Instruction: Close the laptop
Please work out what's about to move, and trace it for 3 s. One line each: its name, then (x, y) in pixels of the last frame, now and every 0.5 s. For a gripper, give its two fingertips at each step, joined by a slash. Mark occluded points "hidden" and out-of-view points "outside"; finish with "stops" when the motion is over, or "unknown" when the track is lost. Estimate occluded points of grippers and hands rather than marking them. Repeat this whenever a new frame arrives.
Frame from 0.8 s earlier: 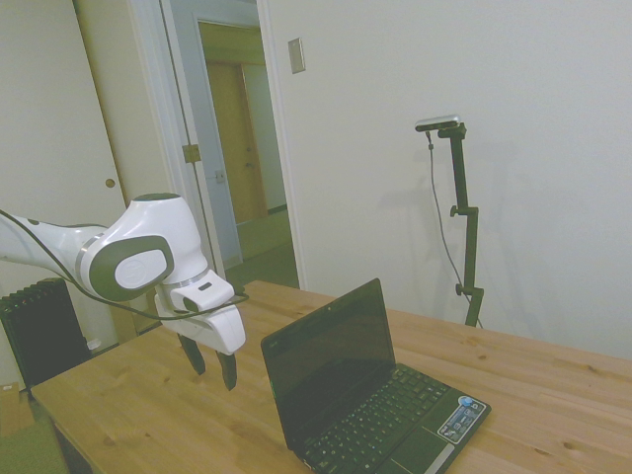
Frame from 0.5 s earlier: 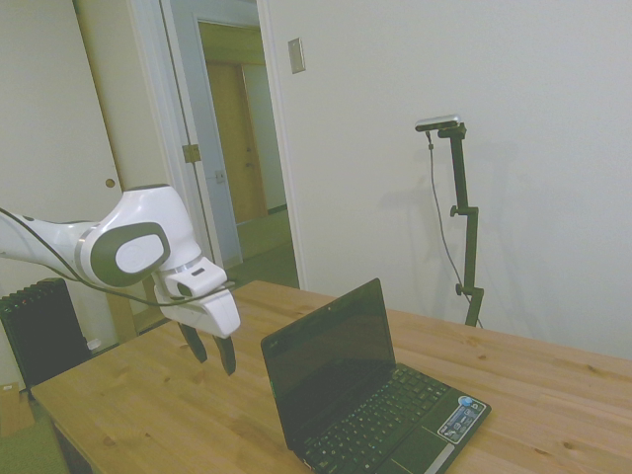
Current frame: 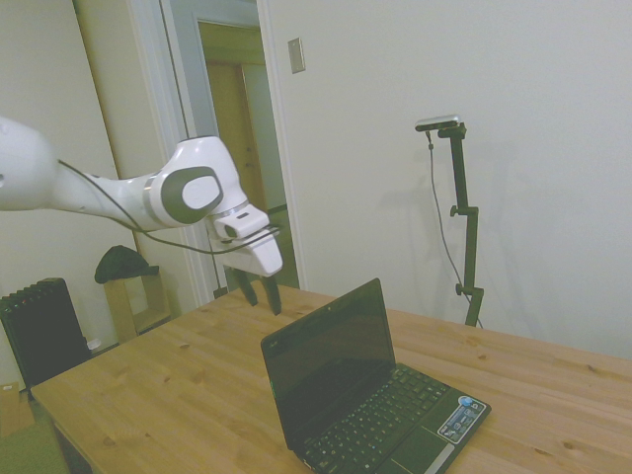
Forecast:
black laptop: (361, 393) (361, 393) (361, 393) (362, 393) (374, 404) (390, 424) (391, 430)
gripper: (276, 307)/(256, 299) (307, 305)/(288, 295) (314, 311)/(298, 301) (319, 317)/(311, 311) (338, 331)/(337, 331) (380, 422)/(380, 422) (386, 414)/(386, 414)

